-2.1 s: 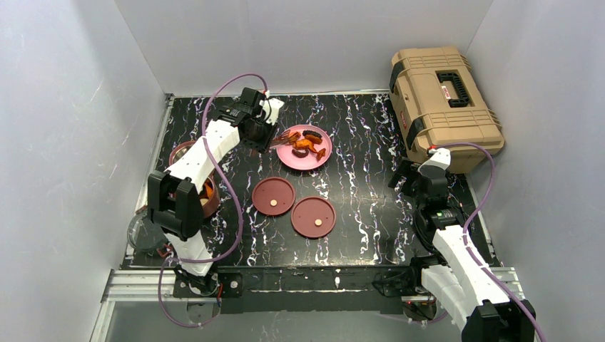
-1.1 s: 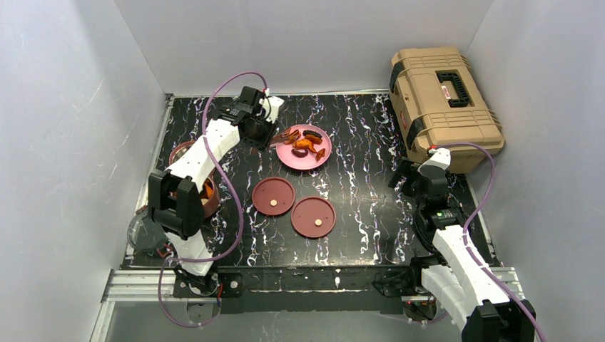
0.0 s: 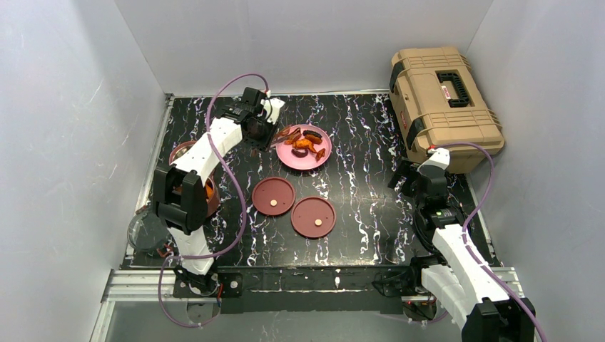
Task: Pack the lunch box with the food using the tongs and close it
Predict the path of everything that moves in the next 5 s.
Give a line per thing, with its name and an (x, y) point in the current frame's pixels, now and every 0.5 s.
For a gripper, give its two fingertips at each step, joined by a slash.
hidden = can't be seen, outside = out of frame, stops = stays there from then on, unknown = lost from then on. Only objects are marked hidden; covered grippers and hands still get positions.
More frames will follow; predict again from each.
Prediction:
metal tongs: (275, 142) (275, 142) (274, 143) (271, 137) (269, 133) (271, 144) (270, 147) (270, 147) (271, 147) (271, 146) (257, 143)
orange-brown chicken wing: (292, 138) (292, 138) (292, 138) (291, 140) (289, 143) (289, 143) (289, 142) (290, 141) (291, 140) (289, 140) (271, 135)

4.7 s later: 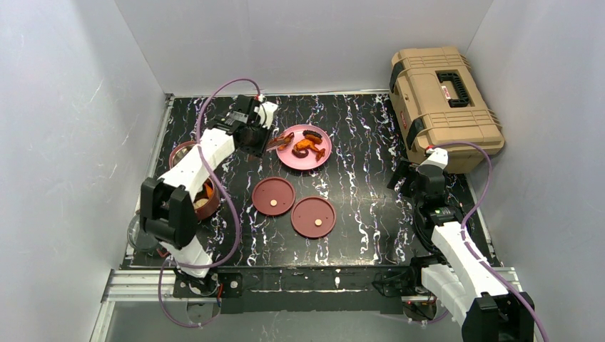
metal tongs: (270, 145) (245, 140) (222, 144) (200, 154) (189, 160) (197, 157) (205, 154) (236, 153) (278, 155) (277, 161) (278, 162)
orange-brown chicken wing: (285, 141) (259, 129) (234, 132) (210, 144) (195, 151) hidden hidden hidden hidden hidden hidden
robot's left gripper: (256, 150)/(262, 154) (246, 144)/(252, 147) (192, 155)/(200, 155) (183, 173)/(190, 172) (184, 173)/(192, 171) (183, 173)/(193, 171) (184, 171)/(194, 169) (246, 149)/(254, 152) (261, 164)/(269, 167) (262, 170)/(271, 171) (267, 173)/(275, 173)

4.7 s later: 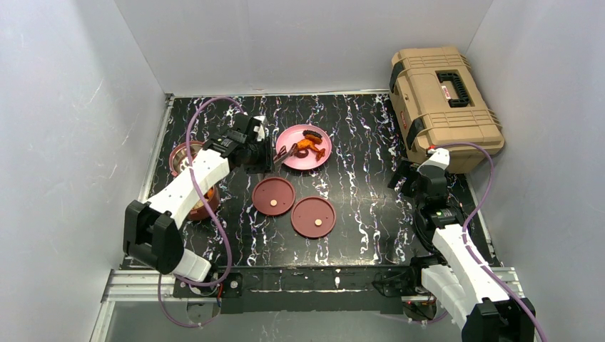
metal tongs: (278, 162) (279, 162) (280, 157) (277, 154) (279, 152) (281, 151) (284, 149) (280, 149) (278, 150) (278, 150) (273, 144)
dark red octopus tentacle: (301, 153) (301, 152) (297, 150) (293, 149) (295, 147) (297, 147) (297, 147) (292, 147) (290, 149) (292, 148) (289, 140)
robot's left gripper: (265, 171)/(273, 171) (268, 172)/(275, 173) (268, 168)/(274, 168) (266, 164)/(272, 165) (268, 163)/(275, 164) (271, 161)/(278, 162) (272, 159)/(279, 161) (268, 162)/(274, 164) (267, 162)/(272, 164) (267, 155)/(273, 157) (264, 152)/(270, 154)

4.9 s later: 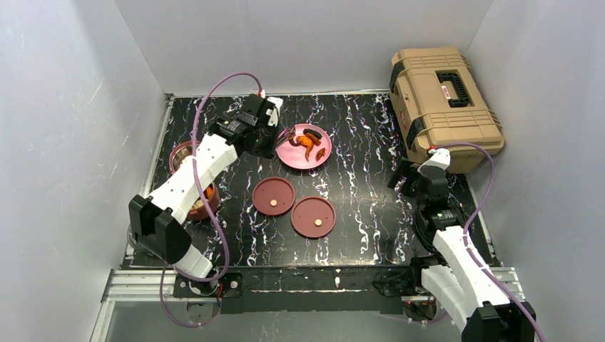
metal tongs: (277, 144) (243, 145) (213, 156) (189, 182) (187, 191) (209, 178) (232, 166) (254, 155) (275, 154) (294, 153) (298, 154)
dark red octopus tentacle: (293, 140) (260, 139) (229, 149) (200, 177) (189, 191) (191, 192) (194, 192) (196, 193) hidden hidden hidden
robot's left gripper: (265, 152)/(271, 154) (253, 150)/(259, 153) (194, 165)/(202, 165) (180, 188)/(188, 187) (175, 202)/(183, 201) (173, 205)/(185, 204) (184, 191)/(192, 190) (250, 164)/(257, 165) (285, 162)/(291, 164) stops

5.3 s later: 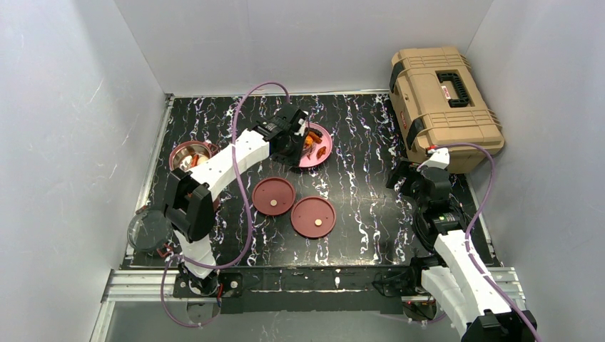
metal tongs: (301, 155) (299, 153) (297, 150) (291, 146) (288, 145) (289, 146) (290, 148) (293, 147) (290, 144) (275, 141) (247, 142)
orange shrimp: (306, 145) (307, 143) (304, 142) (302, 142) (300, 142) (300, 141) (300, 141) (300, 139) (300, 136) (288, 132) (277, 128)
robot's left gripper: (287, 162)/(294, 165) (286, 163)/(292, 166) (284, 164)/(290, 166) (275, 152)/(281, 154) (278, 155)/(283, 156) (278, 154)/(286, 156) (279, 156)/(288, 157) (283, 158)/(291, 159) (282, 156)/(289, 156) (277, 150)/(284, 150) (234, 153)/(240, 154)

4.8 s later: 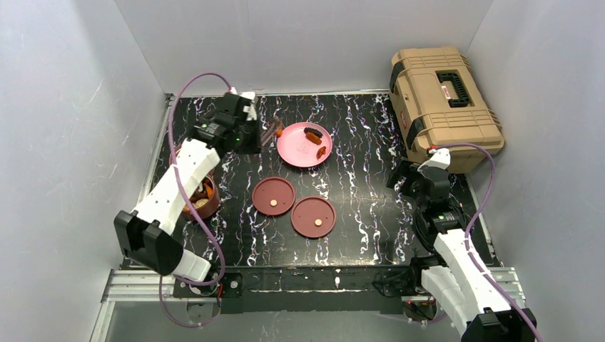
metal tongs: (262, 139) (218, 148) (191, 157) (192, 163) (193, 163) (190, 156) (224, 155) (270, 157) (301, 159) (304, 160) (306, 158)
orange shrimp: (277, 128) hidden hidden hidden hidden (188, 163) stops
robot's left gripper: (254, 149)/(260, 149) (199, 165)/(207, 165) (179, 168)/(187, 169) (181, 166)/(189, 166) (183, 165)/(192, 166) (187, 159)/(197, 159) (228, 148)/(237, 149) (275, 155)/(283, 156) (287, 168)/(295, 170) (291, 166)/(297, 168) (293, 161)/(300, 164)

